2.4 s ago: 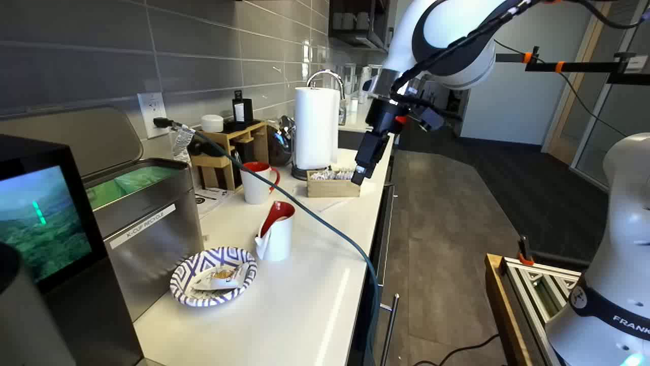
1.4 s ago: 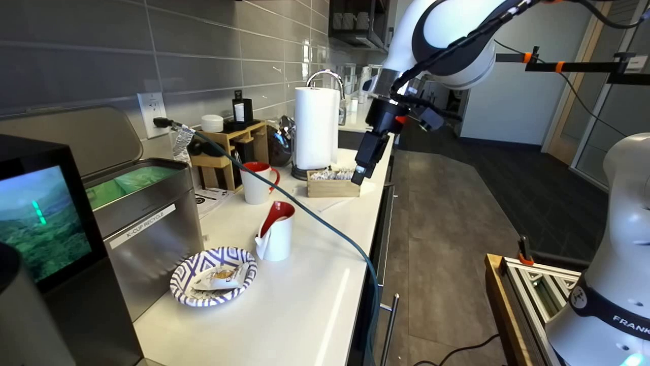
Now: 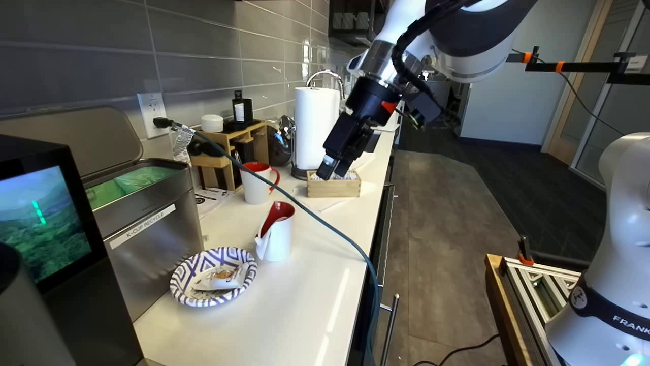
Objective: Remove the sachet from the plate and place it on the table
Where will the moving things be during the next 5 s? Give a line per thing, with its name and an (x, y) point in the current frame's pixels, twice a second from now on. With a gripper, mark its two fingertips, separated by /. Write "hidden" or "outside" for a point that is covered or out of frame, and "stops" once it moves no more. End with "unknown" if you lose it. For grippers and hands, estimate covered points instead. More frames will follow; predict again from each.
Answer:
blue and white patterned paper plate: (213, 276) (213, 276) (213, 276) (213, 276) (213, 276) (213, 276) (213, 276) (215, 271) (215, 265) stops
gripper: (337, 175)/(322, 179) (272, 177)/(253, 199) (248, 221)/(246, 270) (255, 248)/(256, 295) (268, 248)/(263, 293) (260, 229)/(244, 270) (244, 239)/(226, 284) (240, 251)/(223, 294) (238, 255)/(222, 290) (236, 255)/(218, 292) (236, 240)/(217, 275)

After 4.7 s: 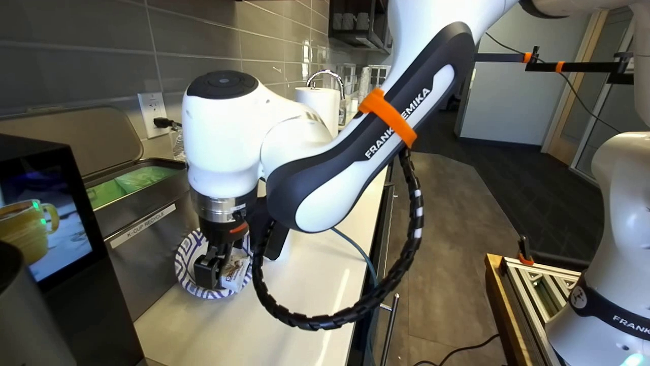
white sachet: (222, 273) (222, 272) (222, 274) (221, 275) (220, 266) (229, 240) (257, 198) (301, 177) (325, 181) (321, 192) (316, 203)
gripper: (236, 246)/(217, 282) (236, 241)/(217, 275) (239, 249)/(220, 280) (233, 263)/(223, 280) (228, 265)/(226, 270) (235, 239)/(234, 241) (266, 199)/(265, 201) (311, 176)/(310, 177) (331, 181)/(330, 182) (320, 191)/(315, 195) (320, 174)/(305, 184)

